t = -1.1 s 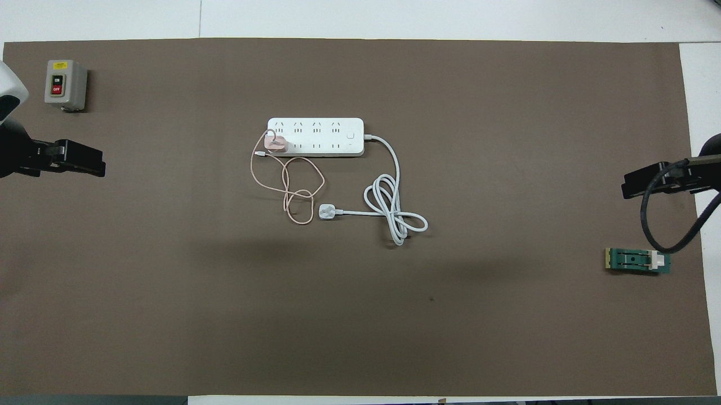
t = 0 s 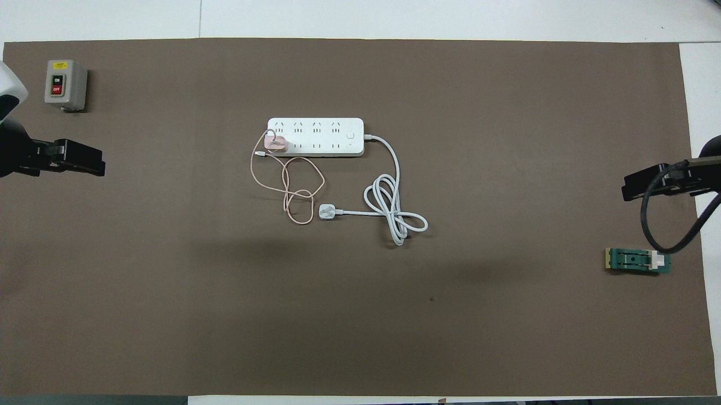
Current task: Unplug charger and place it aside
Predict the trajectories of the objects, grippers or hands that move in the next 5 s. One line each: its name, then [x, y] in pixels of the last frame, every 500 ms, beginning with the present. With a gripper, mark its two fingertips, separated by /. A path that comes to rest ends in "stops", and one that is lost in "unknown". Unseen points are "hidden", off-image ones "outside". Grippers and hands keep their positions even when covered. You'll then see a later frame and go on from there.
pink charger with cable: [277, 143] [277, 143] [277, 143] [277, 143] [277, 143] [277, 143] [277, 143] [277, 143] [277, 143] [277, 143] [243, 133]
robot's left gripper: [98, 168]/[37, 169] [98, 168]/[37, 169] [101, 172]/[40, 175] [134, 160]/[79, 186] [214, 118]/[195, 164] [248, 108]/[251, 150] [269, 118]/[273, 157] [273, 129]/[276, 165] [274, 137]/[275, 151] [274, 137]/[275, 150] [255, 125]/[255, 139]
robot's right gripper: [689, 188]/[628, 193] [631, 180]/[573, 173] [506, 173]/[466, 144] [423, 163]/[401, 122] [363, 152]/[355, 110] [341, 152]/[340, 114] [333, 155]/[332, 118] stops

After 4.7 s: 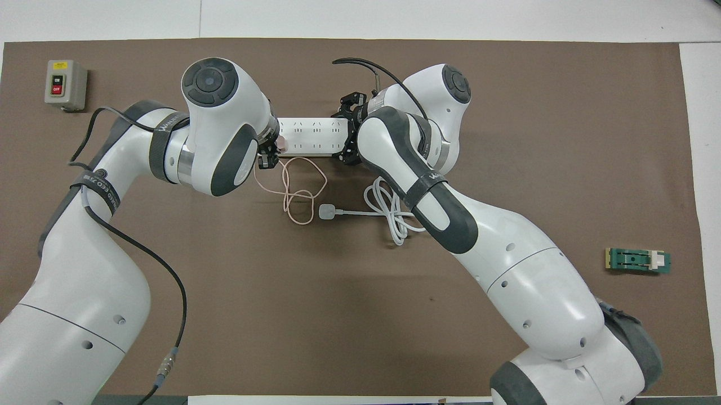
pink charger with cable: [277, 143] [223, 127] [108, 136] [84, 151] [103, 164] [125, 169] stops
robot's left gripper: [274, 137]/[275, 150] [222, 120]/[222, 135] [112, 128]/[106, 144] [59, 141]/[49, 155] [83, 147]/[63, 174] [83, 137]/[40, 167] [78, 155]/[20, 175] [75, 187]/[11, 196] [102, 191]/[42, 191] [119, 192]/[61, 186] [131, 188]/[72, 185]
robot's right gripper: [335, 154]/[333, 120] [334, 154]/[333, 119] [330, 148]/[328, 109] [369, 119]/[367, 73] [471, 124]/[456, 72] [589, 138]/[544, 102] [695, 137]/[630, 135] outside/[657, 170] outside/[662, 173] [716, 167]/[652, 173] [708, 173]/[645, 179]

